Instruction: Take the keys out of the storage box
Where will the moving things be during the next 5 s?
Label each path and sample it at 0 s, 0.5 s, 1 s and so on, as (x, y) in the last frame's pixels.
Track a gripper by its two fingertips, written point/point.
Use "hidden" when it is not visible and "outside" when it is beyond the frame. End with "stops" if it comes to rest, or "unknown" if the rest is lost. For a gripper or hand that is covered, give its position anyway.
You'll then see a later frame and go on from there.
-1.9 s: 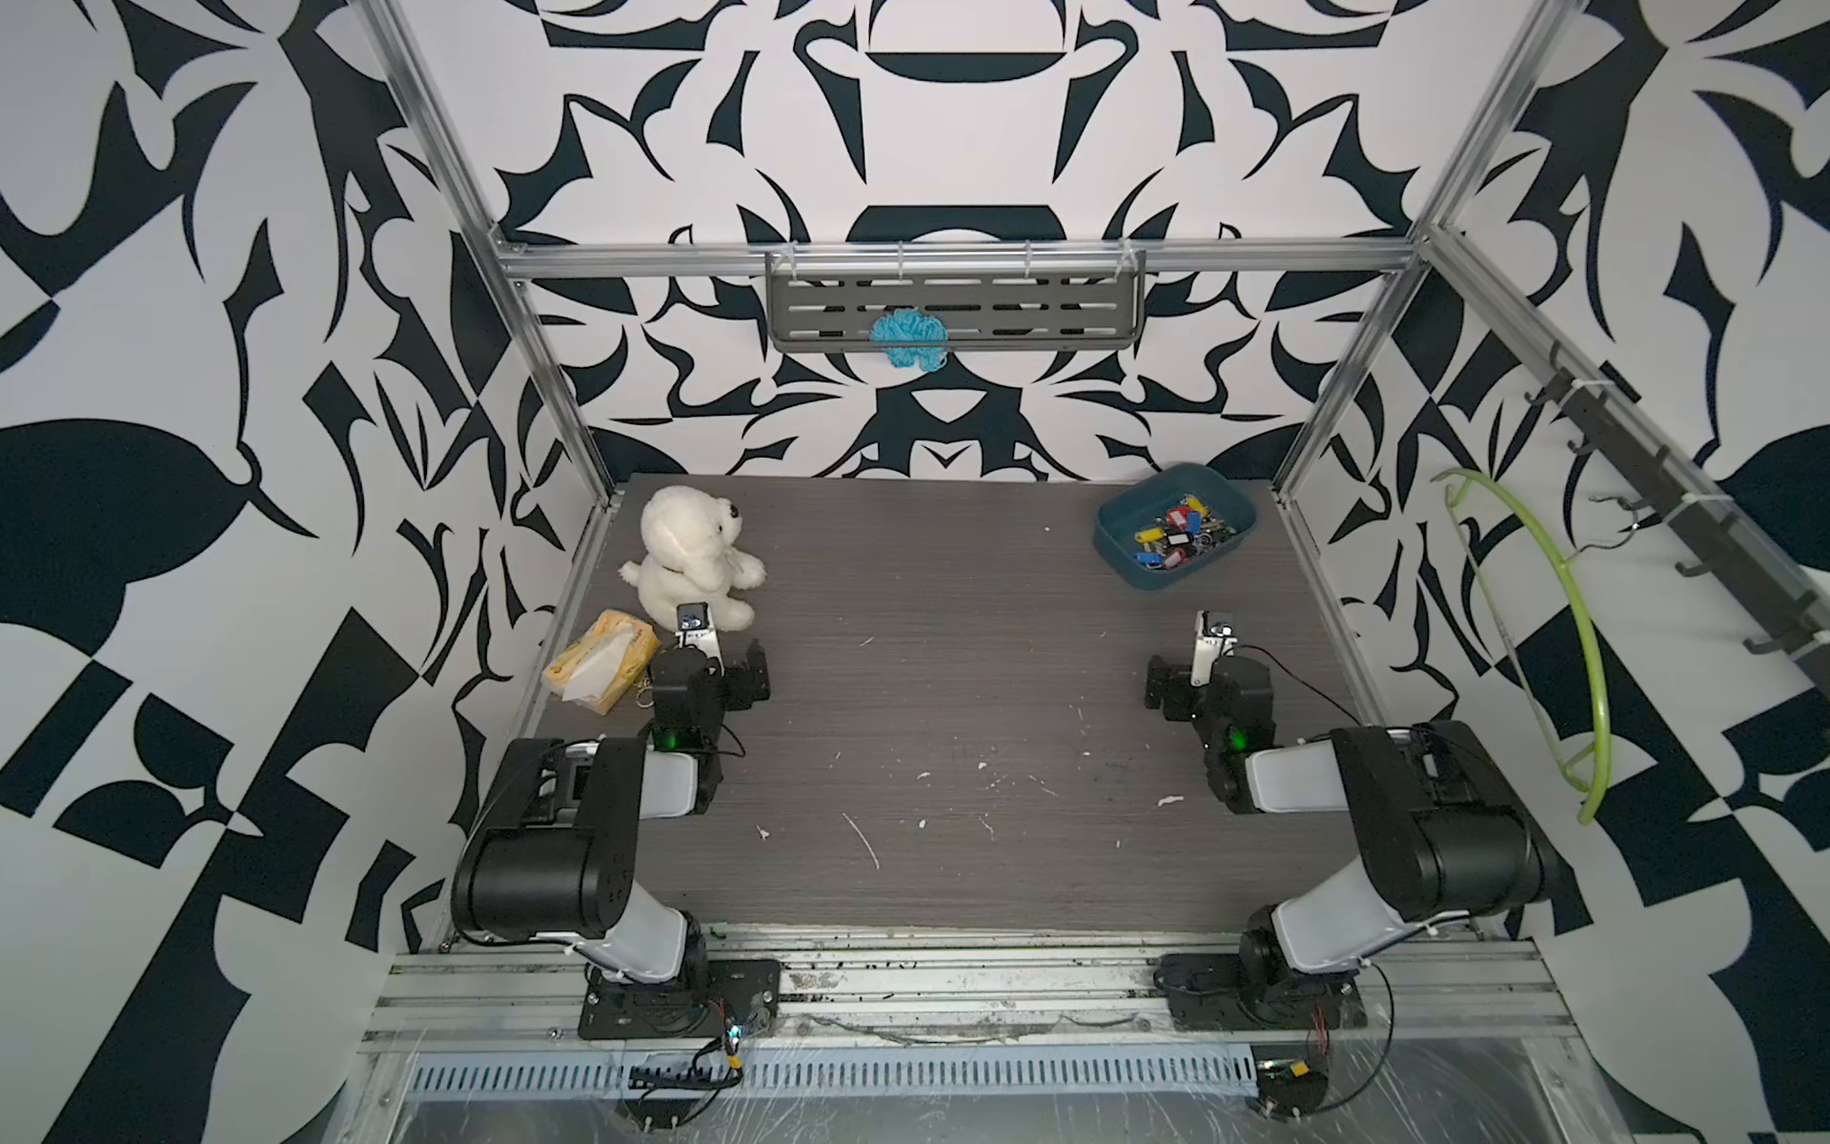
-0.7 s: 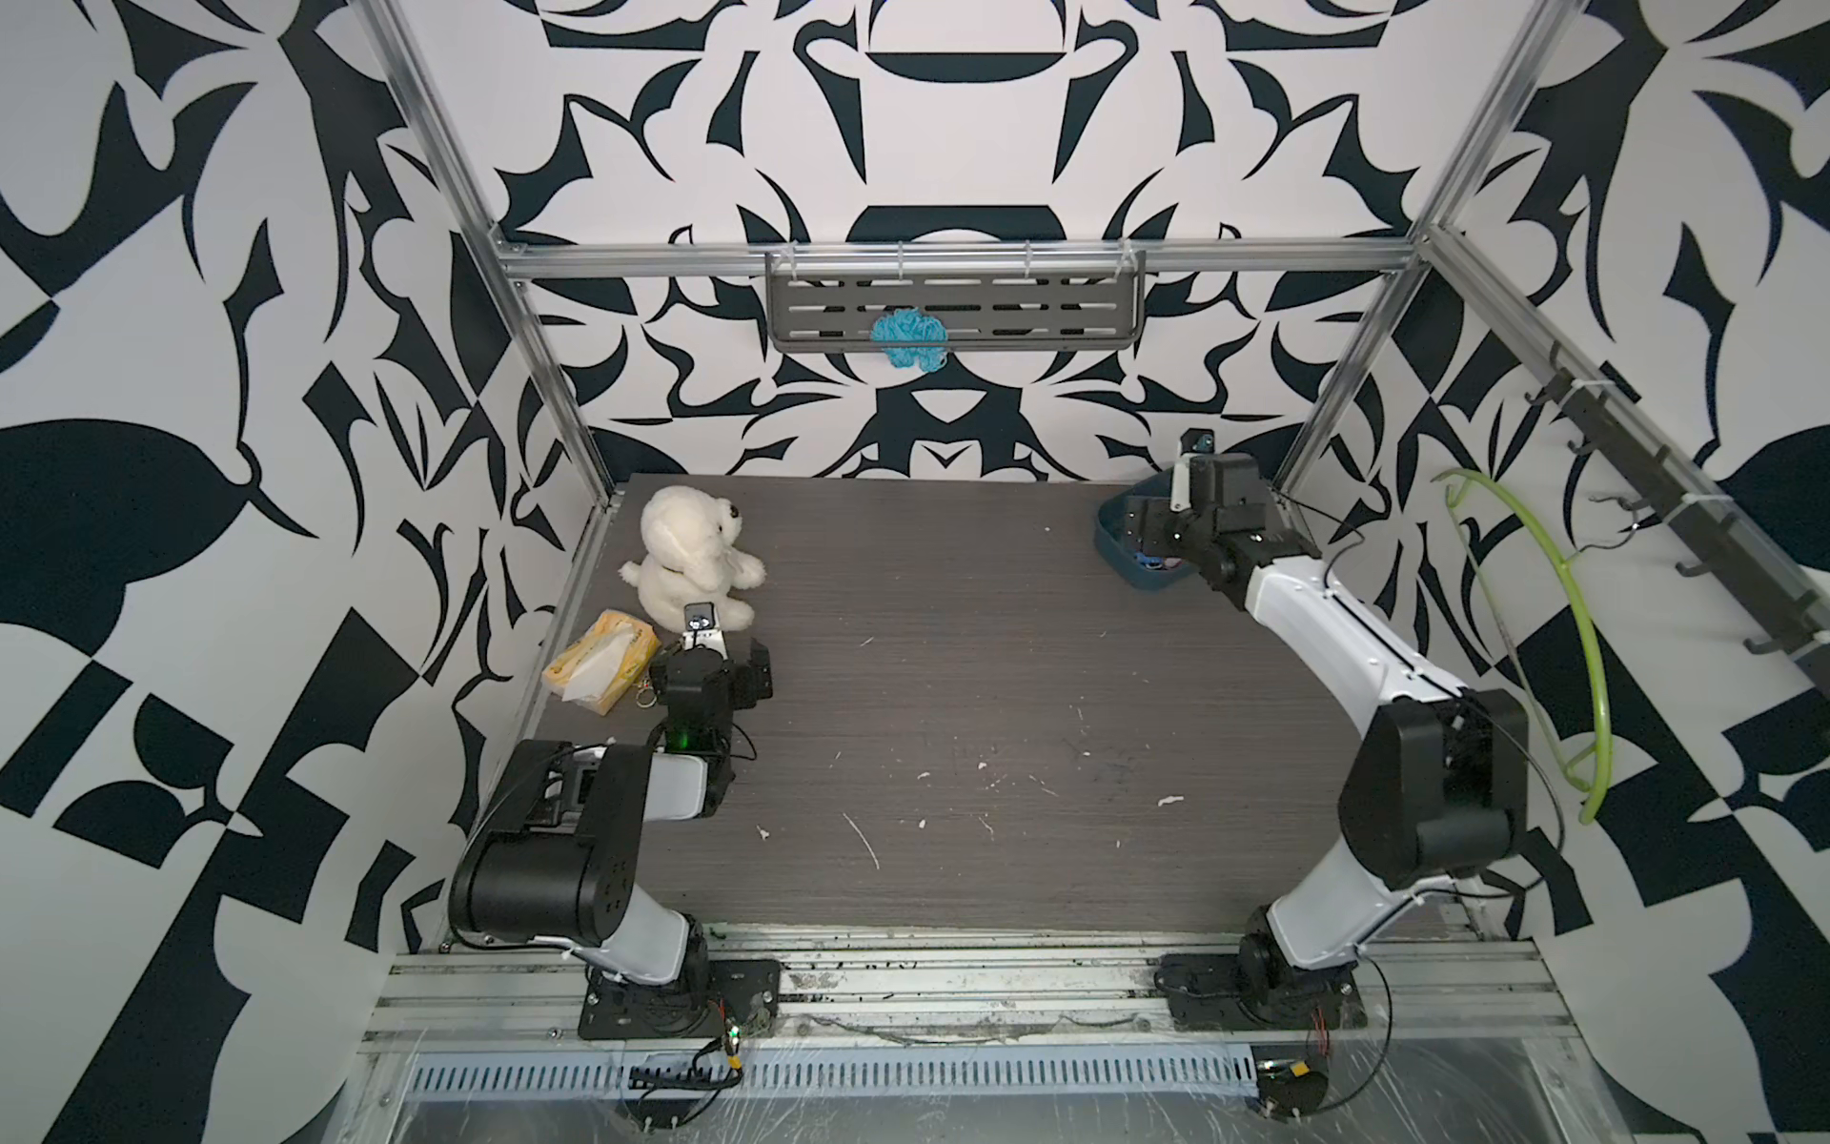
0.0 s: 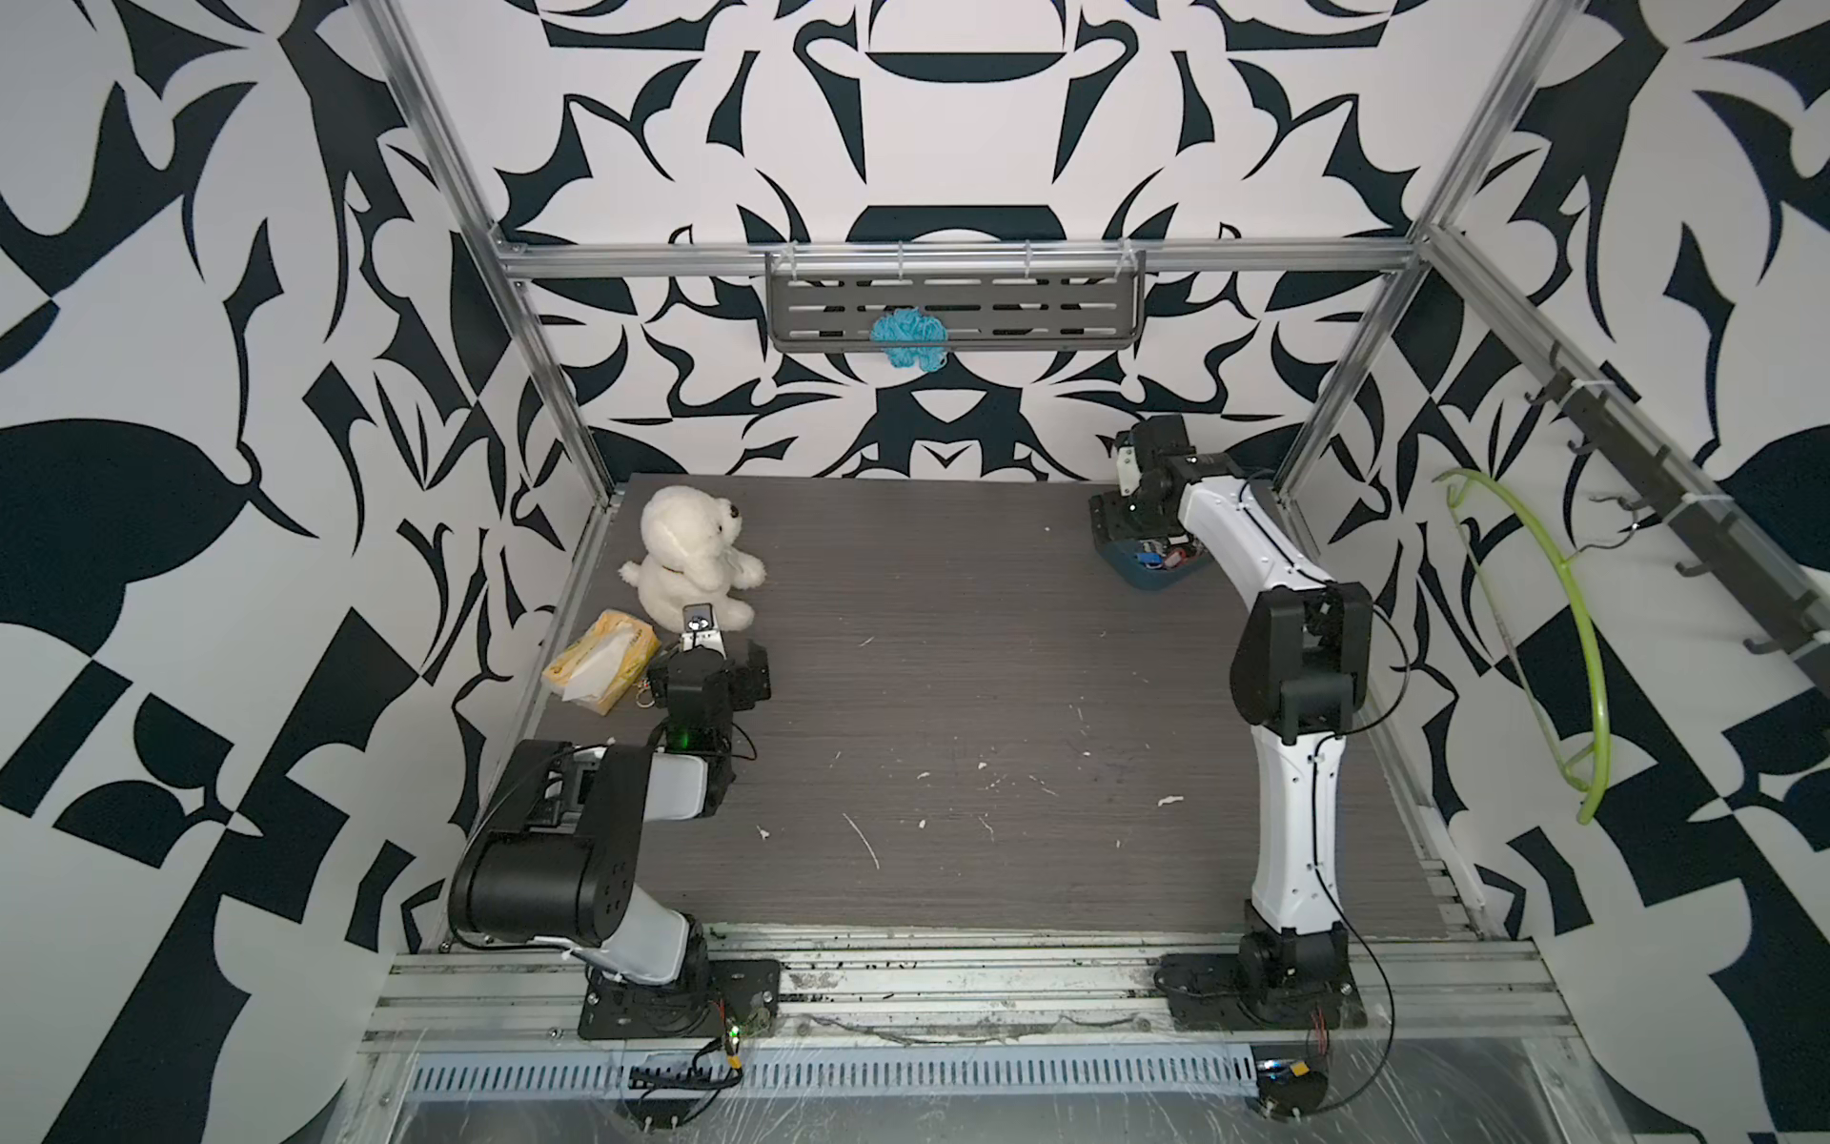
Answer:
teal storage box: (1175, 526) (1175, 527) (1175, 540) (1124, 576) (1043, 623) (1007, 663) (1004, 681) stops
robot's left gripper: (676, 654)/(748, 644) (675, 655)/(747, 645) (674, 655)/(746, 645) (674, 655)/(746, 645) (674, 655)/(746, 645) (674, 655)/(746, 645) (675, 655)/(746, 645) (687, 608)/(762, 602) (734, 597)/(810, 596) (791, 616)/(861, 618) (808, 623)/(876, 625)
robot's right gripper: (1095, 521)/(1144, 516) (1100, 541)/(1141, 538) (1103, 552)/(1106, 551) (1054, 593)/(1057, 592) (973, 649)/(976, 647) (948, 735)/(950, 732) (976, 773)/(995, 746) (995, 708)/(1040, 673) (1028, 616)/(1062, 612) (988, 618)/(1010, 622) (988, 690)/(1003, 690)

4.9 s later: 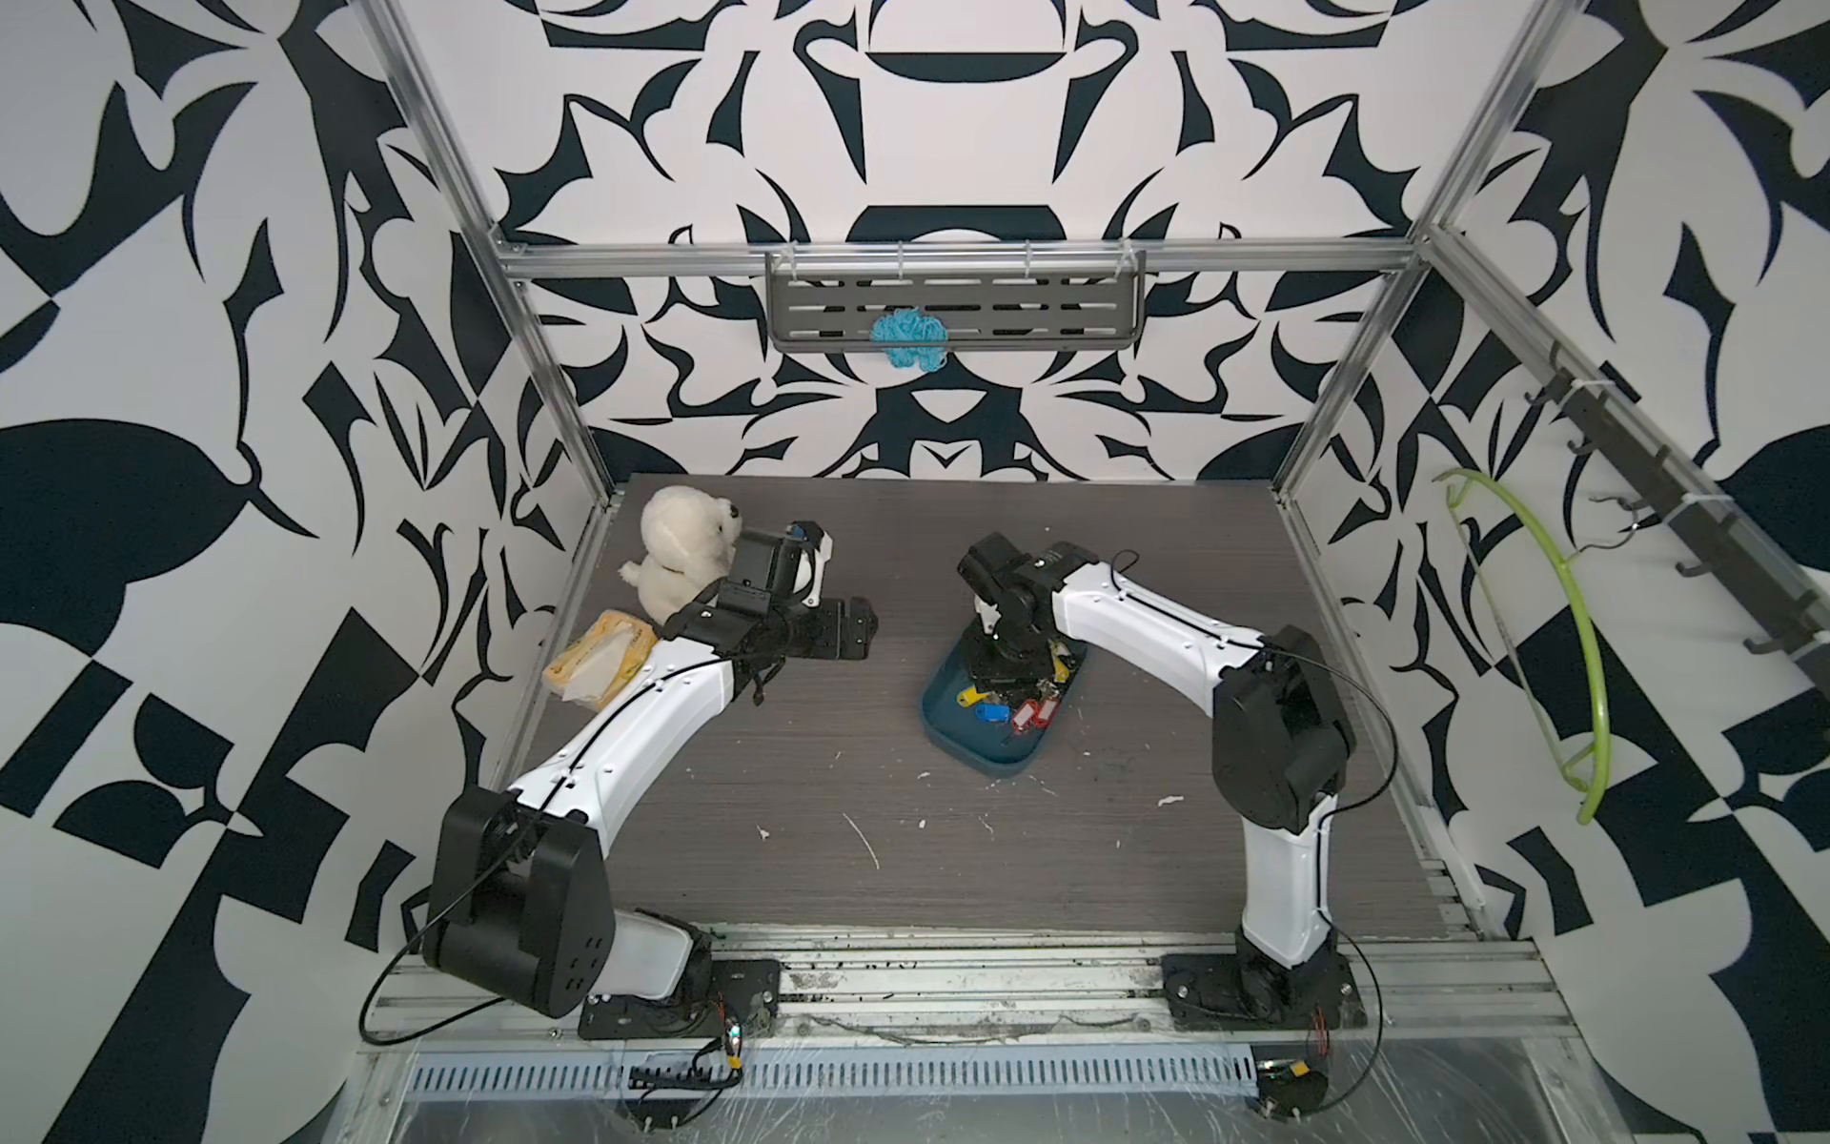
key with black tag: hidden hidden hidden hidden hidden hidden (1007, 668) (1076, 664) (1156, 686) (1139, 686) (1135, 684)
robot's left gripper: (807, 622)/(875, 624) (810, 625)/(877, 627) (813, 625)/(880, 629) (815, 626)/(883, 631) (818, 627)/(886, 633) (822, 629)/(889, 637) (824, 630)/(891, 639) (827, 631)/(894, 640) stops
robot's right gripper: (978, 682)/(995, 682) (994, 691)/(1018, 690) (987, 703)/(1017, 700) (991, 688)/(1012, 685) (988, 684)/(996, 683) (997, 684)/(997, 684) (999, 649)/(999, 649) (1080, 638)/(1080, 638) (1157, 674)/(1157, 674) (1131, 674)/(1166, 681) (1101, 632)/(1125, 637)

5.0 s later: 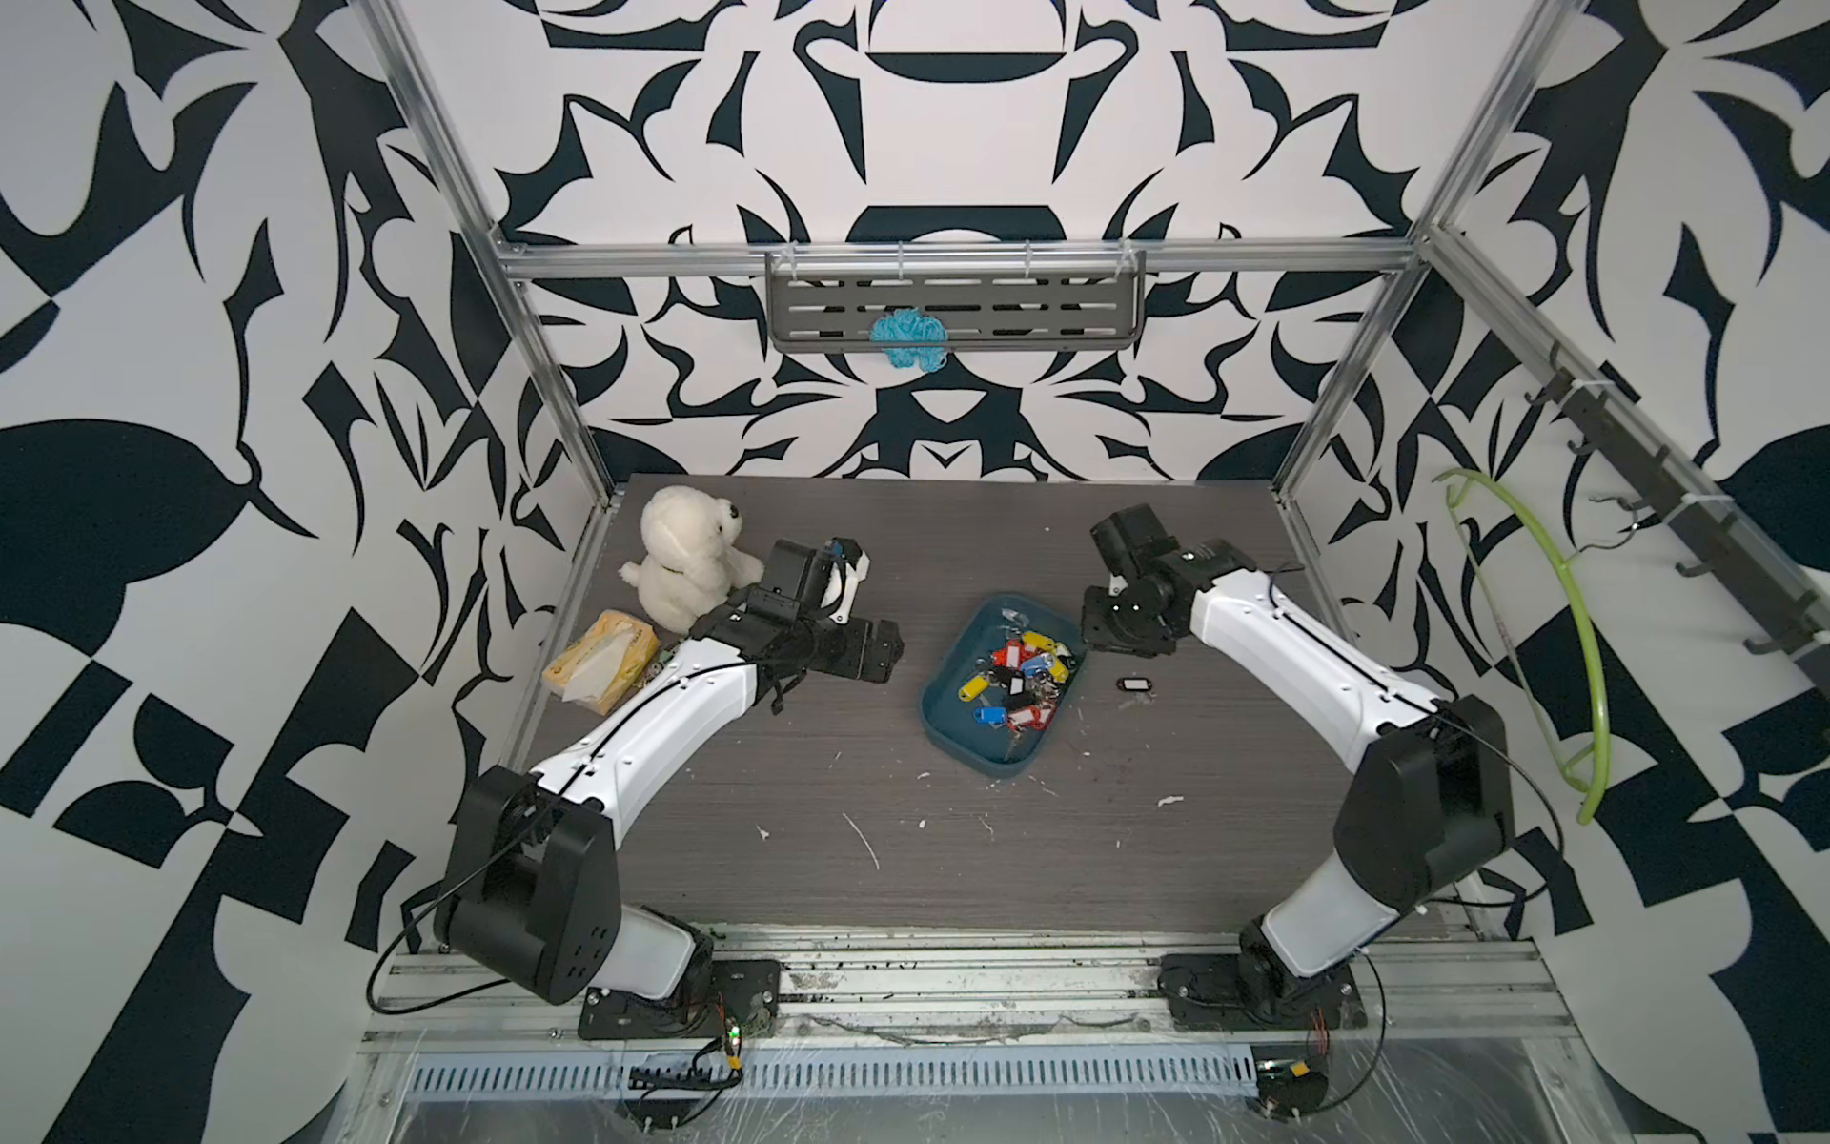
robot's right gripper: (1093, 632)/(1116, 636) (1011, 663)/(1038, 664) (979, 672)/(1002, 672) (977, 673)/(1000, 671) (980, 672)/(991, 671) (986, 677)/(986, 677) (985, 662)/(985, 662) (970, 666)/(1000, 663) (974, 687)/(1002, 683) (971, 684)/(990, 681) (976, 683)/(976, 683)

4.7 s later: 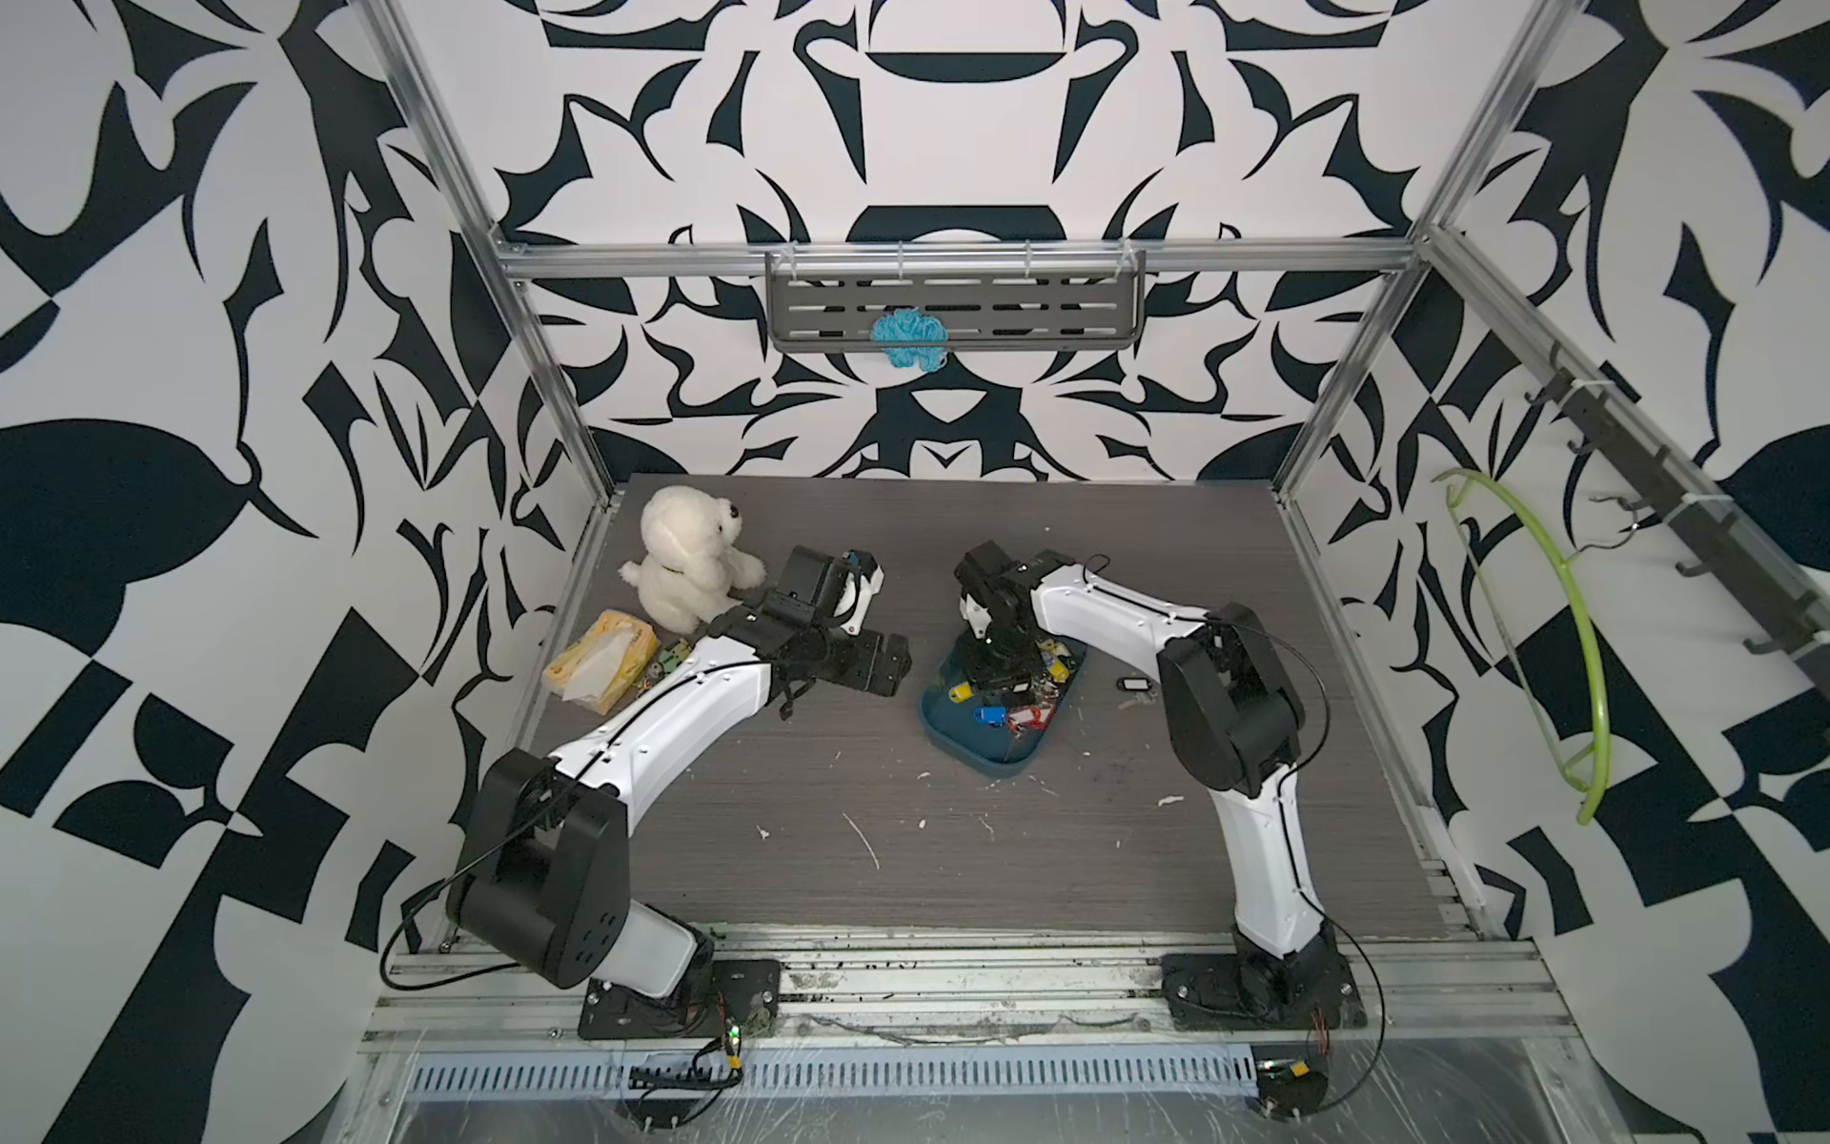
key with yellow tag: (964, 689) (961, 686) (1032, 662) (1108, 661) (1158, 690) (1167, 712) stops
robot's left gripper: (844, 650)/(910, 666) (846, 651)/(911, 668) (846, 652)/(911, 670) (848, 653)/(913, 671) (850, 656)/(915, 675) (851, 657)/(916, 676) (853, 658)/(918, 677) (855, 645)/(922, 662) (981, 586)/(1028, 605) (1019, 644)/(1057, 657) (1017, 654)/(1054, 661)
robot's right gripper: (969, 685)/(987, 682) (976, 683)/(977, 683) (1011, 642)/(1011, 642) (1114, 634)/(1114, 634) (1161, 691)/(1161, 691) (1151, 702)/(1181, 713) (1152, 676)/(1179, 686) (1098, 641)/(1111, 645) (1174, 689)/(1187, 694) (1170, 710)/(1182, 715) (1166, 716)/(1178, 721)

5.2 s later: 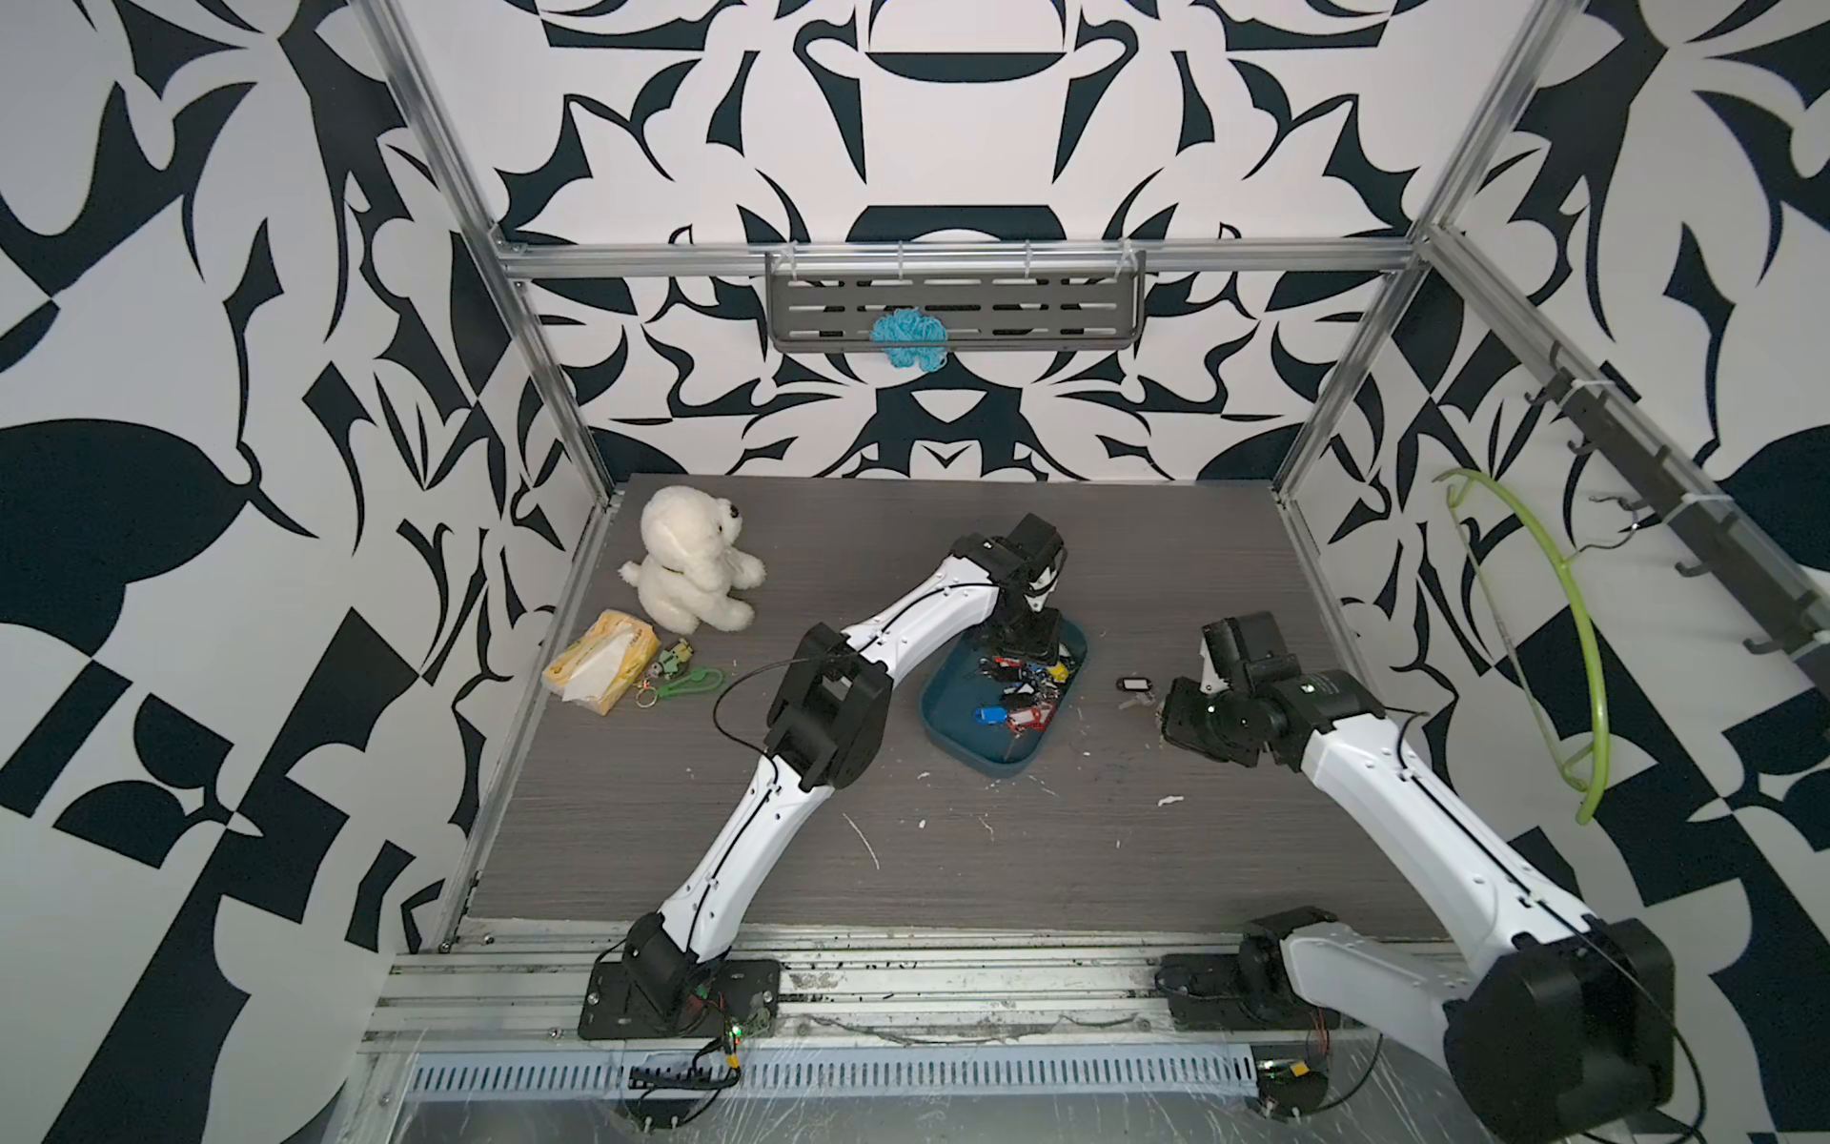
key with blue tag: (1044, 661) hidden hidden hidden (1009, 655) (925, 624) (863, 618) (869, 650) (872, 669) stops
robot's left gripper: (1019, 654)/(1055, 661) (1023, 658)/(1049, 666) (1037, 672)/(1046, 675) (1037, 678)/(1039, 678) (1026, 654)/(1027, 654) (950, 615)/(952, 615) (853, 619)/(855, 618) (837, 665)/(882, 649) (821, 644)/(883, 626) stops
robot's right gripper: (1166, 722)/(1177, 726) (1167, 726)/(1177, 731) (1167, 726)/(1178, 731) (1169, 731)/(1179, 735) (1171, 734)/(1180, 738) (1167, 735)/(1176, 739) (1135, 730)/(1145, 734) (1060, 687)/(1091, 695) (1005, 656)/(1037, 658) (1007, 689)/(1031, 688) (1009, 679)/(1029, 677)

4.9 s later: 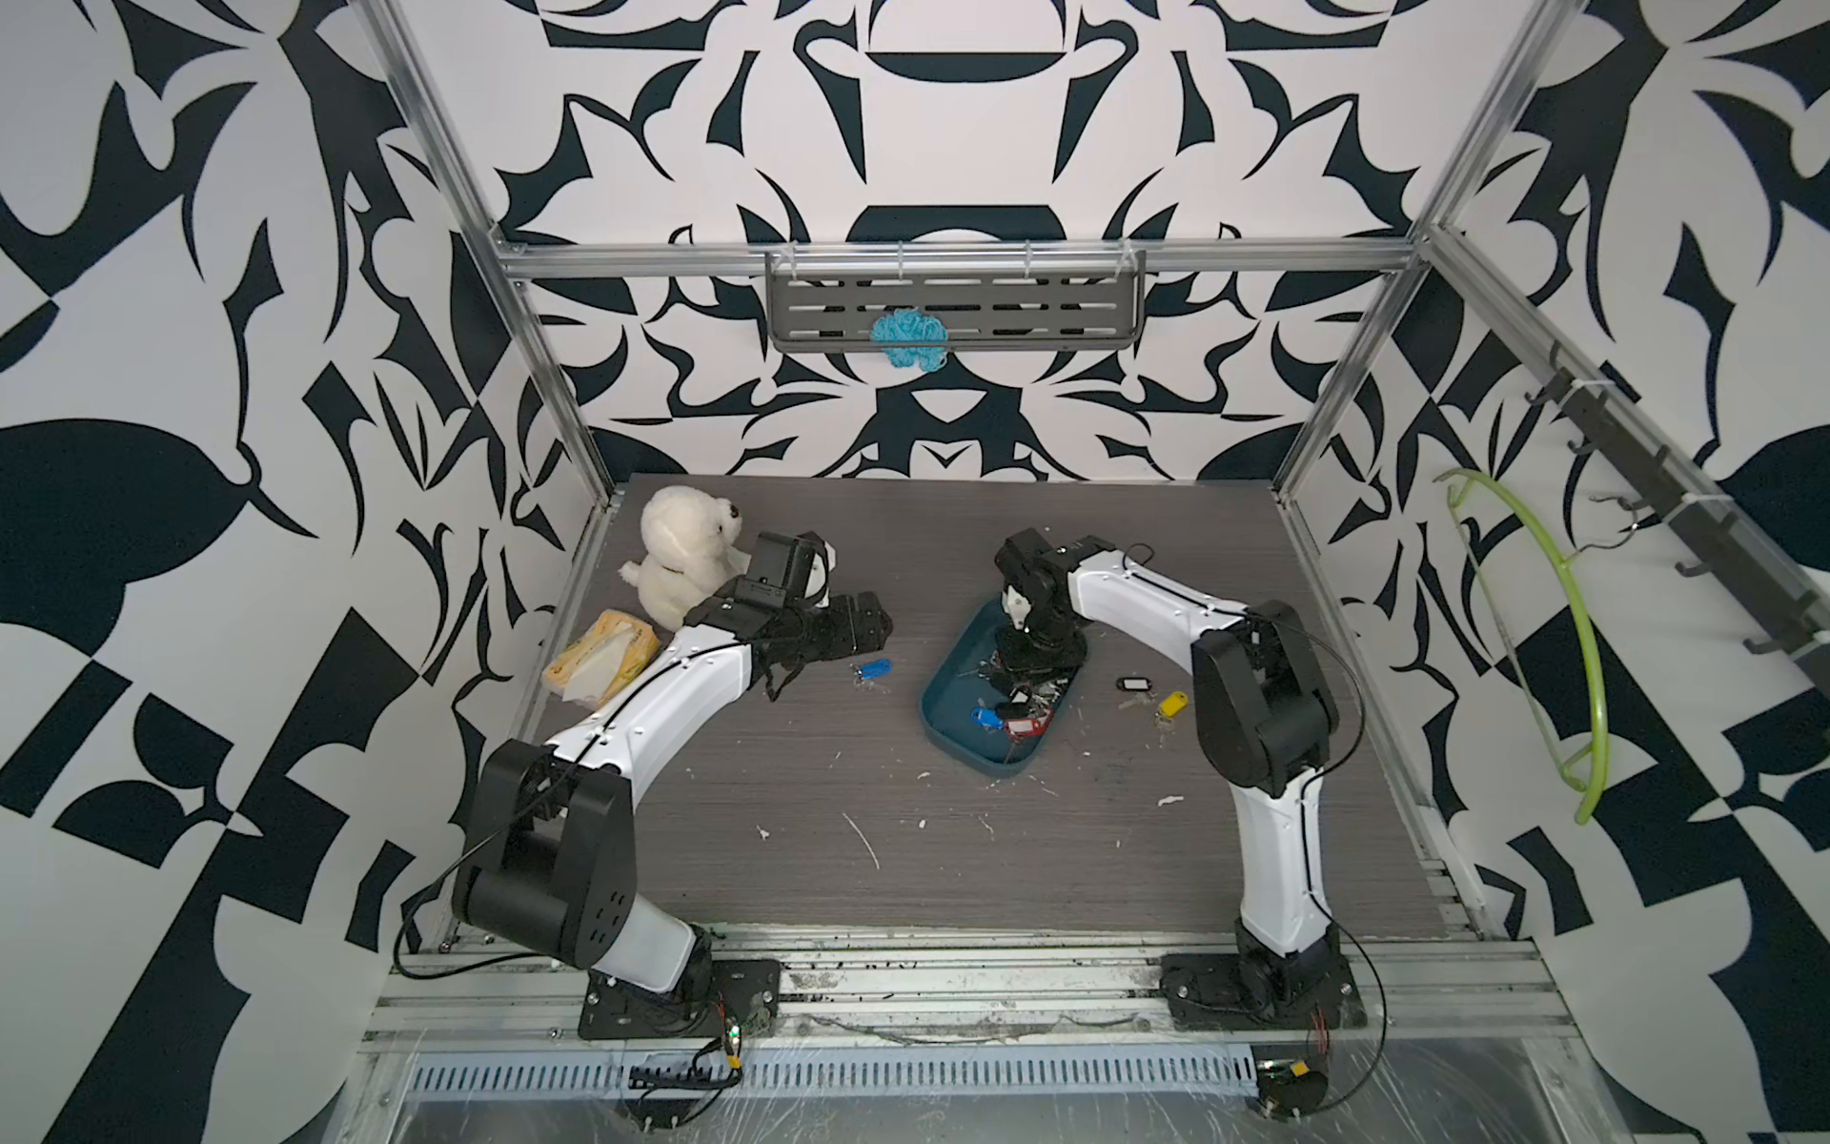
robot's left gripper: (831, 641)/(890, 626) (836, 644)/(894, 629) (842, 647)/(899, 633) (860, 656)/(916, 647) (930, 623)/(989, 627) (985, 653)/(1045, 655) (974, 675)/(1023, 671) (976, 684)/(1021, 682) (979, 685)/(1018, 686) (987, 686)/(1003, 688) (990, 666)/(1006, 668)
robot's right gripper: (1009, 681)/(1030, 679) (1011, 682)/(1024, 680) (1018, 677)/(1018, 677) (1034, 644)/(1034, 644) (1186, 656)/(1186, 656) (1219, 723)/(1226, 725) (1215, 712)/(1253, 731) (1189, 710)/(1223, 729) (1180, 706)/(1212, 725) stops

